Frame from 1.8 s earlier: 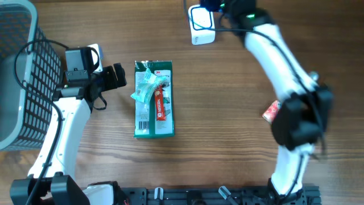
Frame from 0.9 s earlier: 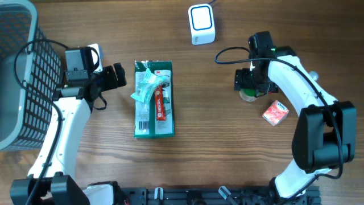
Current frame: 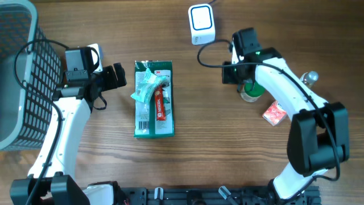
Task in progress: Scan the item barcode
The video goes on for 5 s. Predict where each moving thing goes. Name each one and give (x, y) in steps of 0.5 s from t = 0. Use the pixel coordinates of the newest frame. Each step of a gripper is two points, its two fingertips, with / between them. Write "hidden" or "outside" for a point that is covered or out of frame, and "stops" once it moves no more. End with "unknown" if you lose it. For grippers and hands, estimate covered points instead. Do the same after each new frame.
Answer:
small jar with green lid: (253, 90) (261, 93) (268, 92) (272, 92) (272, 92) hidden (272, 92) stops
light teal wipes packet: (149, 86) (149, 86) (149, 86) (148, 86) (146, 87) (158, 84) (158, 84) (158, 84) (157, 84) (176, 80) (193, 91)
robot's right gripper: (230, 78)/(230, 78) (253, 82)/(254, 82) (226, 58)/(237, 59) (149, 82)/(162, 82) (155, 86)/(155, 86) (181, 63)/(182, 63) (198, 91)/(198, 91) (179, 85)/(193, 89) (153, 85)/(166, 87) (173, 70)/(173, 70) (193, 100)/(199, 102)

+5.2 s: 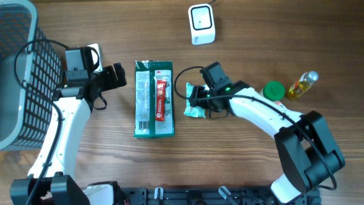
light teal wipes packet: (196, 100) (195, 101) (195, 101) (194, 100) (191, 100) (193, 101) (192, 104) (190, 109) stops
robot's right gripper: (192, 99)/(206, 103) (192, 93)/(199, 95) (187, 98)/(197, 100) (187, 109)/(190, 109) (179, 105)/(185, 106) (196, 73)/(207, 74) (198, 85)/(211, 86) (205, 116)/(221, 116) (198, 102)/(217, 102) (192, 108)/(209, 109) (192, 108)/(208, 109)

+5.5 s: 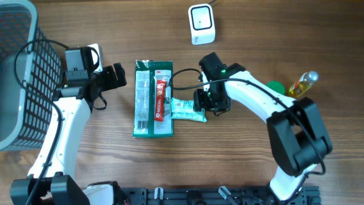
light teal wipes packet: (188, 110) (190, 107) (191, 105) (194, 83) (199, 33) (203, 5) (203, 10) (203, 15) (213, 46) (228, 93) (235, 106)
robot's right gripper: (195, 109)/(209, 109) (197, 105)/(209, 107) (196, 108)/(199, 108) (207, 82)/(208, 82) (233, 14)/(234, 14) outside (209, 7)/(209, 6) (201, 18)/(201, 17) (208, 12)/(208, 11) (236, 80)/(237, 80) (224, 83)/(239, 79)

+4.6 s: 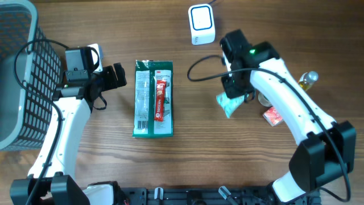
light teal wipes packet: (231, 102) (237, 106) (249, 112) (257, 116) stops
red Nescafe stick sachet: (160, 101) (160, 101) (160, 101) (160, 101) (160, 101) (160, 101) (160, 100) (160, 100) (160, 99) (160, 95) (160, 92)
robot's right gripper: (237, 91)/(238, 91) (222, 82)/(229, 81) (225, 107)/(227, 108) (214, 105)/(220, 105) (155, 102)/(161, 102) (155, 110)/(159, 110) (156, 110)/(162, 109) (160, 111)/(165, 109) (160, 111)/(166, 110) (161, 109)/(168, 109) (164, 107)/(165, 107)

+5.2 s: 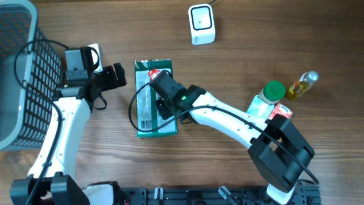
red Nescafe stick sachet: (160, 90) (151, 95) (148, 94) (147, 93) (147, 92) (145, 91) (143, 89) (138, 80) (133, 70) (130, 79) (129, 92)
robot's left gripper: (96, 77)/(123, 72) (96, 77)/(123, 72) (96, 77)/(123, 72) (96, 77)/(123, 72) (96, 77)/(123, 72) (96, 77)/(123, 72) (126, 74)/(145, 68) (140, 61)/(147, 55) (143, 57)/(142, 54) (142, 53)/(142, 53) (124, 74)/(124, 74)
robot's right gripper: (166, 104)/(167, 103) (157, 111)/(157, 111) (155, 107)/(156, 106) (154, 105)/(154, 105) (154, 106)/(155, 106) (160, 105)/(160, 105) (153, 102)/(153, 102) (145, 95)/(145, 95) (142, 87)/(142, 87) (141, 83)/(142, 81) (153, 77)/(165, 78)

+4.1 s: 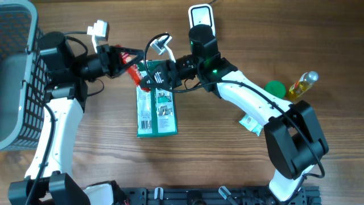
red Nescafe stick sachet: (132, 68) (130, 82) (128, 95) (128, 101) (129, 101) (133, 97) (144, 89) (160, 78) (182, 56) (204, 34) (214, 23)
robot's left gripper: (143, 54)/(143, 54) (138, 50)/(138, 50) (123, 83)/(123, 83) (125, 90)/(125, 90) (125, 91)/(125, 91) (118, 93)/(129, 70) (89, 91)/(97, 65) stops
robot's right gripper: (141, 85)/(141, 85) (145, 82)/(144, 76) (152, 81)/(169, 80) (136, 113)/(142, 101) (131, 122)/(138, 107) (138, 110)/(138, 109) (162, 103)/(162, 102) (169, 91)/(169, 91) (207, 30)/(207, 30) (220, 35)/(221, 35) (224, 29)/(224, 29)

